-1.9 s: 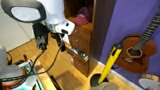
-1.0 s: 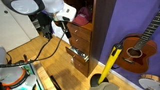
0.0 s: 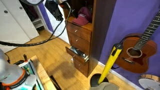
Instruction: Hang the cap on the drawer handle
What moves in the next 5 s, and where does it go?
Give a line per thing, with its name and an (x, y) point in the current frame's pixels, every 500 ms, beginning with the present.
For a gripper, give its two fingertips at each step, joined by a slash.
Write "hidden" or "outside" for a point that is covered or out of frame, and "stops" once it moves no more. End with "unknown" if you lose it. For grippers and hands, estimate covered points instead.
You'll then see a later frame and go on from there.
maroon baseball cap: (82, 17) (82, 17) (82, 17) (82, 17) (82, 17) (82, 17) (83, 16) (84, 16) (83, 15) (82, 16) (78, 19)
gripper: (77, 18)/(70, 11) (77, 17)/(70, 11) (81, 19)/(75, 13) (84, 18)/(77, 13) (86, 16)/(79, 12) (87, 16)/(81, 12) (87, 16)/(83, 14) (86, 15)/(85, 14) (86, 13)/(86, 13) (83, 14)/(83, 14) (80, 17)/(80, 17)

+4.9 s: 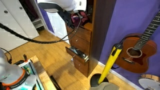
maroon baseball cap: (79, 18) (75, 23) (73, 31) (76, 36) (77, 38) (77, 41) (78, 42) stops
gripper: (80, 16)/(80, 16) (76, 20)/(76, 20) (75, 29)/(75, 29) (79, 34)/(79, 34) (78, 37)/(78, 37) (79, 41)/(79, 41) (80, 44)/(80, 43) (81, 43)/(81, 43) (81, 44)/(81, 43) (82, 47)/(81, 43) (83, 50)/(82, 43)

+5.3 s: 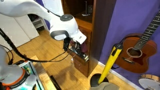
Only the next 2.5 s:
maroon baseball cap: (78, 42) (76, 41) (75, 41) stops
gripper: (81, 51)/(80, 44) (79, 51)/(79, 44) (79, 51)/(79, 44) (81, 54)/(81, 46) (82, 49)/(81, 41) (78, 41)/(76, 33)

